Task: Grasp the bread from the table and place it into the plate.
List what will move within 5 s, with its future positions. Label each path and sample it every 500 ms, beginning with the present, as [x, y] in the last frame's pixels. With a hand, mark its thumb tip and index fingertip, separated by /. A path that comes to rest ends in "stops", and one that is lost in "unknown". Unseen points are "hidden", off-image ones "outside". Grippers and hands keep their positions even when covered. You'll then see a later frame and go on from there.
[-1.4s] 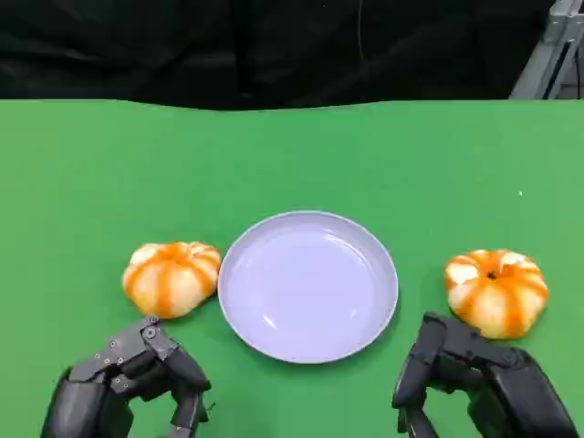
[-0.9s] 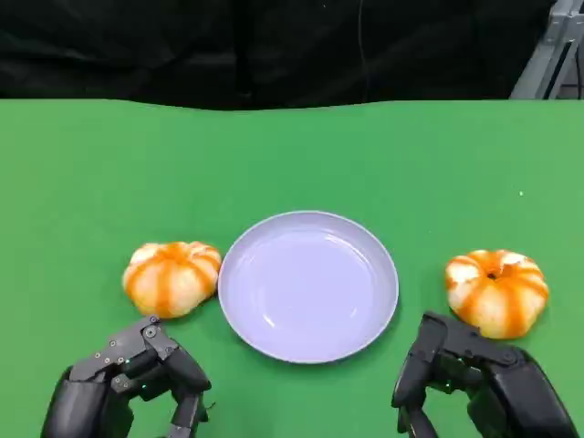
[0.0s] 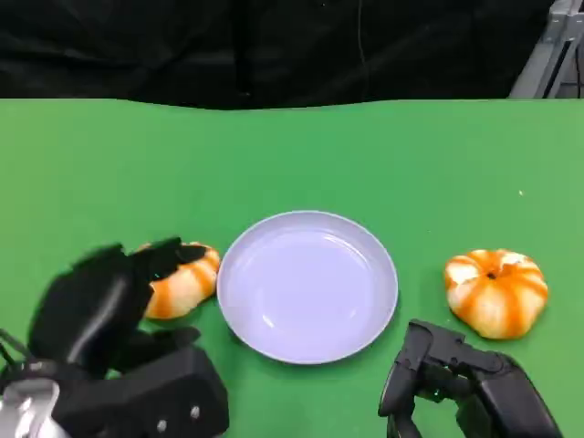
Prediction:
orange striped bread: [172, 279] [172, 279] [172, 279] [172, 279] [172, 279] [172, 279] [157, 263] [165, 245] [249, 240] [314, 259] [334, 298]
left robot hand: [196, 334]/[203, 251] [187, 308]/[190, 230] [186, 300]/[187, 231] [187, 312]/[195, 248] [187, 311]/[198, 255] [183, 304]/[196, 258] [170, 293]/[180, 241] [179, 277]/[189, 224] [255, 272]/[273, 219] [292, 278]/[328, 221] [271, 289]/[330, 220]

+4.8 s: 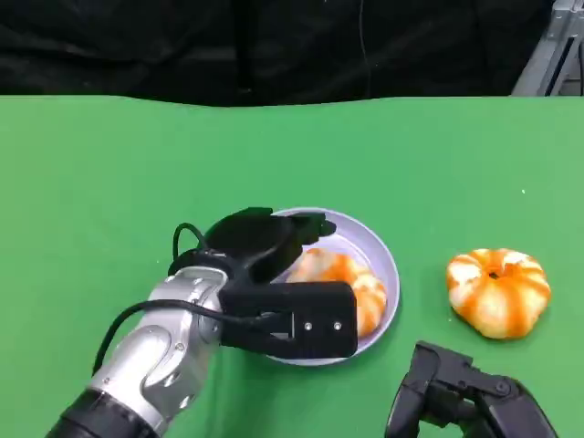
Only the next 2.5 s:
orange striped bread: [335, 294] [332, 304] stops
left robot hand: [278, 292]/[334, 228] [259, 284]/[325, 207] [227, 319]/[281, 258] [187, 383]/[213, 358] [158, 435]/[162, 436] [169, 436]/[175, 436]
right robot hand: [432, 436]/[417, 436] [432, 436]/[417, 436] [435, 436]/[419, 436] [438, 436]/[422, 436] [444, 436]/[428, 436] [455, 436]/[441, 436]

